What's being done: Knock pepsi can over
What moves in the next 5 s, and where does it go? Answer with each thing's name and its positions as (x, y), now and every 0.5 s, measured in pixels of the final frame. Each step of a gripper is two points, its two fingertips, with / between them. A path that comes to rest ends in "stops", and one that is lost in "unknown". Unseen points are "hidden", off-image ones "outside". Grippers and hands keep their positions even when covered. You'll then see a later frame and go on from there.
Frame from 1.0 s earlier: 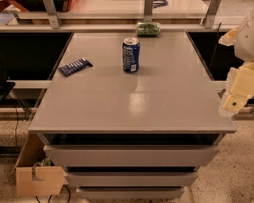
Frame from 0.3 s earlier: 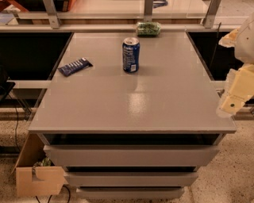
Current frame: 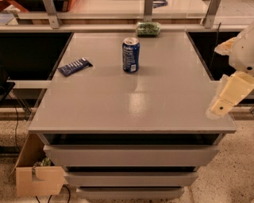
robot gripper: (211, 116)/(216, 50) (193, 117)/(207, 61) (186, 111)/(204, 57) (175, 107)/(195, 57) (155, 98)/(179, 54) (141, 91)/(170, 55) (136, 86)/(166, 54) (133, 80)/(163, 51) (128, 75)/(157, 46) (122, 72)/(148, 45) (118, 69)/(139, 46)

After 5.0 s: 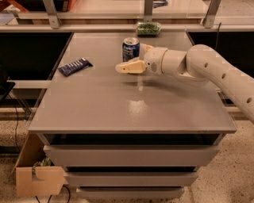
blue Pepsi can: (131, 55) (129, 56) (131, 56) (135, 54) (137, 54) (137, 57) (137, 64) (138, 72) (140, 79) (143, 83) (144, 86)
robot gripper: (118, 69)/(139, 46) (118, 63)/(132, 48) (121, 61)/(133, 49) (126, 62)/(137, 46) (130, 65)/(136, 45) (133, 70)/(133, 47) (135, 77)/(131, 54) (138, 85)/(130, 62) (143, 92)/(131, 68) (146, 95)/(133, 73) (148, 98)/(134, 76)

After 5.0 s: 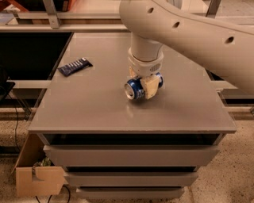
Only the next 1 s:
blue Pepsi can: (144, 86) (142, 84) (136, 80)
robot gripper: (148, 98)/(134, 76) (153, 100)/(132, 74) (164, 104)/(127, 65)

